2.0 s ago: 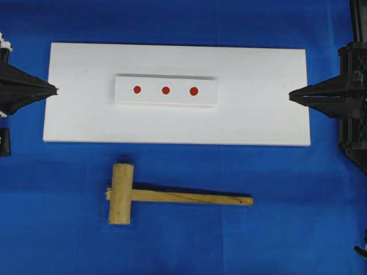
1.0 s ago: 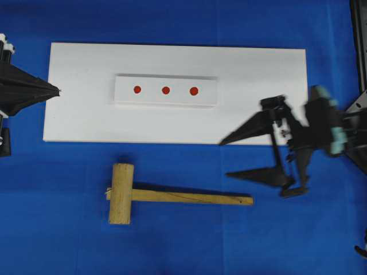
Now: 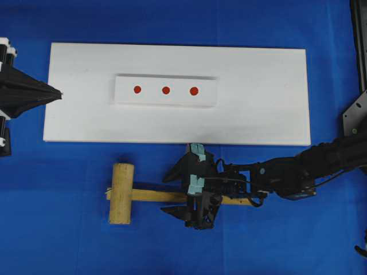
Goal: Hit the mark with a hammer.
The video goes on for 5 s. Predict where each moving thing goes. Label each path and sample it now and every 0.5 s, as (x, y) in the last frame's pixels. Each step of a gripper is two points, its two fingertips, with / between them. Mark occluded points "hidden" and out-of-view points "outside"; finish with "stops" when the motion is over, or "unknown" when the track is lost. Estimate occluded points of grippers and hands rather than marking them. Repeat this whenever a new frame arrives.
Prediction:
wooden mallet: (179, 196) (187, 192) (195, 189) (201, 178) (198, 136) (193, 98) (185, 85) stops
left gripper: (62, 93)/(62, 98) (62, 93)/(62, 98) (61, 93)/(61, 98) (61, 93)/(61, 99) (61, 93)/(61, 99) (61, 93)/(61, 99) (61, 93)/(61, 98) (63, 90)/(63, 98) (74, 72)/(73, 98) (104, 66)/(104, 98) (128, 67)/(128, 97)
right gripper: (162, 181)/(161, 209) (166, 181)/(165, 204) (169, 181)/(170, 200) (171, 174)/(173, 188) (168, 131)/(169, 144) (162, 90)/(164, 104) (156, 78)/(161, 95) stops

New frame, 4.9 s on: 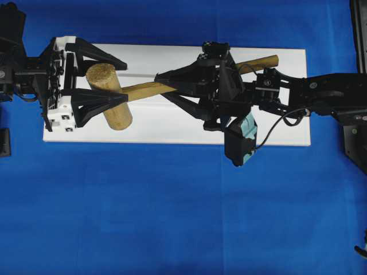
wooden mallet: (184, 84) (185, 83) (186, 83) (183, 86) (179, 90) (177, 94) (176, 96) (176, 97) (197, 93) (220, 88) (222, 81)
left gripper: (127, 66)/(128, 98) (129, 71)/(130, 92) (130, 72)/(130, 93) (128, 76)/(129, 98) (127, 80)/(127, 104) (126, 83)/(125, 109) (125, 86)/(124, 112) (124, 86)/(122, 113) (108, 77)/(107, 114) (80, 72)/(79, 111) (70, 72)/(69, 111)
right gripper: (154, 77)/(160, 94) (155, 76)/(161, 93) (156, 77)/(162, 93) (162, 76)/(165, 100) (167, 75)/(169, 107) (164, 76)/(166, 111) (161, 86)/(162, 106) (162, 93)/(162, 103) (185, 89)/(185, 98) (211, 84)/(207, 94) (214, 77)/(209, 87)

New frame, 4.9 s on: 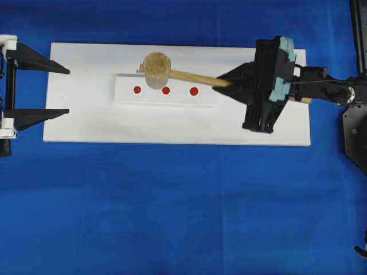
wooden mallet: (225, 82) (211, 78) (203, 85) (195, 92) (223, 81) (230, 87) (230, 89) (241, 90) (256, 95) (256, 93) (255, 91)
right gripper: (217, 78)/(212, 88) (204, 74)/(200, 84) (197, 81)/(193, 91) (191, 88)/(187, 98) (216, 77)/(210, 87) (222, 83)/(217, 93) (223, 85)/(218, 94) (234, 87)/(228, 96) (248, 91)/(242, 100) (248, 89)/(242, 99) (246, 87)/(240, 97)

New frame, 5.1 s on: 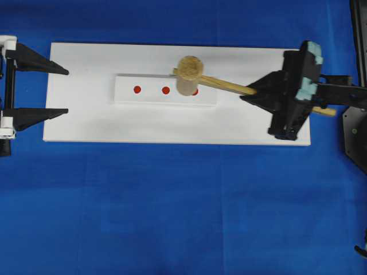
wooden mallet: (255, 91) (210, 97) (181, 101) (181, 101) (181, 102) (181, 102) (179, 103) (177, 105) (175, 107) (171, 102) (170, 106)
left gripper: (69, 73)/(69, 111) (69, 73)/(69, 111) (70, 73)/(70, 111) (87, 74)/(86, 109) (106, 77)/(106, 106) (126, 79)/(127, 104) (127, 81)/(129, 103) (124, 84)/(128, 102) (121, 86)/(127, 100) (122, 89)/(125, 95) (119, 92)/(124, 98)
right gripper: (246, 87)/(240, 97) (202, 92)/(197, 103) (174, 96)/(170, 107) (174, 97)/(170, 107) (174, 97)/(170, 108) (174, 98)/(170, 109) (174, 95)/(170, 112) (174, 91)/(171, 115) (174, 87)/(171, 119) (171, 89)/(170, 122) (166, 96)/(169, 115)

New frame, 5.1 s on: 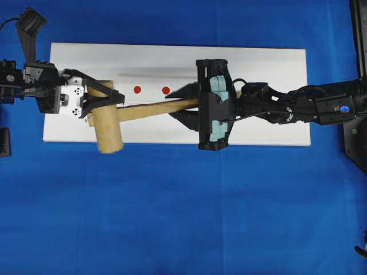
wooden mallet: (170, 107) (170, 110) (170, 109) (204, 104) (207, 118) (209, 134) (208, 151) (189, 180) (180, 191) (177, 192) (176, 192)
left gripper: (118, 92)/(124, 99) (118, 92)/(124, 100) (116, 88)/(124, 102) (85, 82)/(90, 99) (79, 75)/(83, 99) (73, 69)/(76, 99) (68, 63)/(70, 100) stops
right gripper: (165, 97)/(169, 113) (165, 101)/(168, 116) (165, 100)/(169, 115) (199, 97)/(200, 110) (202, 112)/(202, 125) (203, 127)/(203, 140) (202, 144)/(201, 158) (182, 173)/(182, 186) (175, 184)/(174, 197) (173, 186)/(172, 198) (173, 179)/(173, 202)

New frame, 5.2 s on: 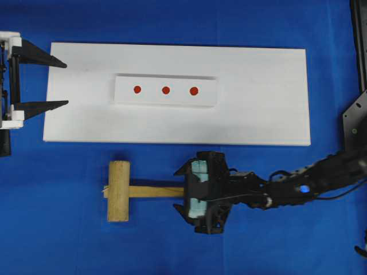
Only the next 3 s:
left gripper: (67, 66)/(69, 102) (66, 66)/(68, 102) (62, 63)/(65, 100) (53, 61)/(56, 99) (44, 63)/(46, 101) (44, 68)/(46, 105) (45, 71)/(46, 108)
right gripper: (174, 174)/(173, 205) (185, 135)/(184, 170) (234, 62)/(228, 98) (288, 61)/(282, 96) (296, 77)/(292, 108) stops

